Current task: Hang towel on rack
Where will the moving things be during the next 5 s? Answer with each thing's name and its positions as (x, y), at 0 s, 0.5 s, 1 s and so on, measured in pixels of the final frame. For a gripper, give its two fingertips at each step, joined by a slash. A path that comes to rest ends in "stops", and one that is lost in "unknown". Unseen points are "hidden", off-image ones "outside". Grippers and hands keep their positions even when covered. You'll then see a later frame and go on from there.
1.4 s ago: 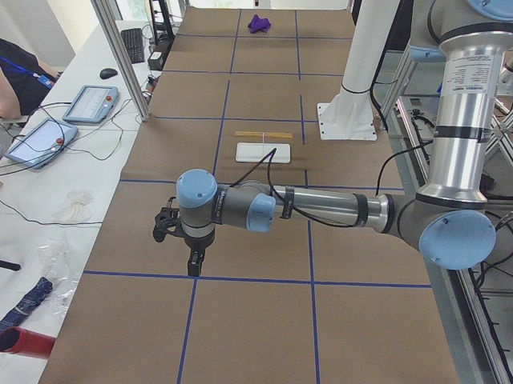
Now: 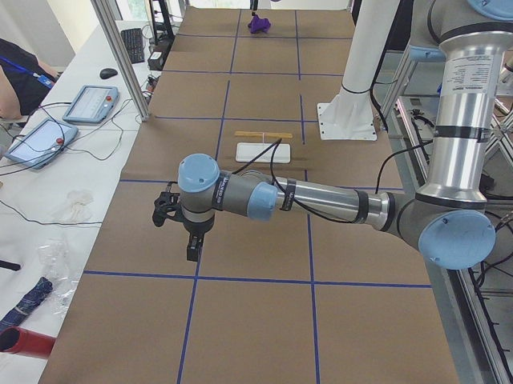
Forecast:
purple towel: (259, 24) (259, 24) (259, 24) (255, 23) (248, 21) (241, 19) (233, 35) (225, 51) hidden hidden hidden
robot's left gripper: (195, 257)/(202, 229) (195, 254)/(202, 227) (195, 252)/(203, 224) (195, 251)/(203, 223) (195, 250)/(202, 223) (184, 236)/(194, 209) (169, 198)/(182, 175) (177, 149)/(180, 125) (204, 110)/(197, 87) (228, 86)/(219, 65) (236, 83)/(227, 63)
robot's right gripper: (256, 21)/(254, 15) (262, 29)/(259, 23) (267, 32)/(264, 26) (265, 32)/(263, 29) (258, 30)/(258, 29) (241, 16)/(240, 16) (219, 20)/(219, 20) (218, 39)/(218, 39) (227, 54)/(227, 55) (236, 66)/(236, 66) (238, 67)/(238, 68)

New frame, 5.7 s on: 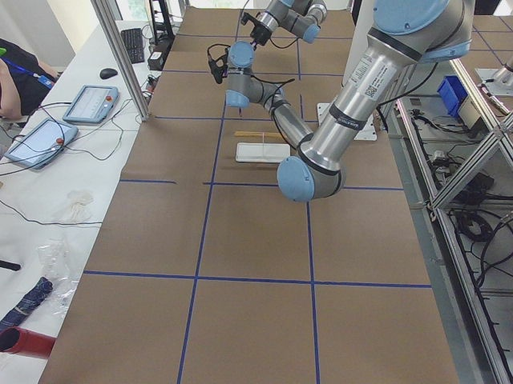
purple towel: hidden hidden (242, 96) (241, 93) (240, 87) (238, 81) (241, 85) (250, 101) (259, 118) (257, 134) (255, 143)
robot's left gripper: (236, 77)/(231, 64) (235, 71)/(234, 69) (235, 69)/(235, 68) (235, 68)/(235, 68) (238, 56)/(237, 55) (233, 44)/(232, 43) (243, 53)/(243, 52) (255, 69)/(255, 69) (260, 98)/(259, 97) (257, 131)/(257, 131) (257, 146)/(255, 139)
robot's right gripper: (239, 69)/(239, 69) (241, 68)/(241, 68) (243, 68)/(242, 69) (247, 65)/(246, 66) (252, 60)/(251, 60) (258, 52)/(256, 49) (257, 40)/(254, 34) (256, 23)/(253, 16) (259, 16)/(255, 9) stops

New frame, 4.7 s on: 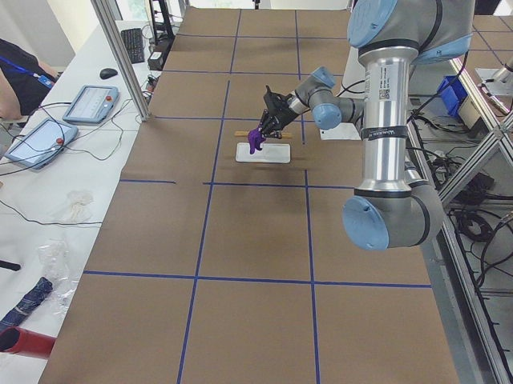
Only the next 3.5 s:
robot's left gripper: (256, 139)/(256, 138) (259, 149)/(255, 136) (249, 150)/(249, 134) (227, 169)/(233, 154) (210, 220)/(221, 200) (212, 276)/(223, 250) (221, 280)/(230, 252) (222, 278)/(230, 250)

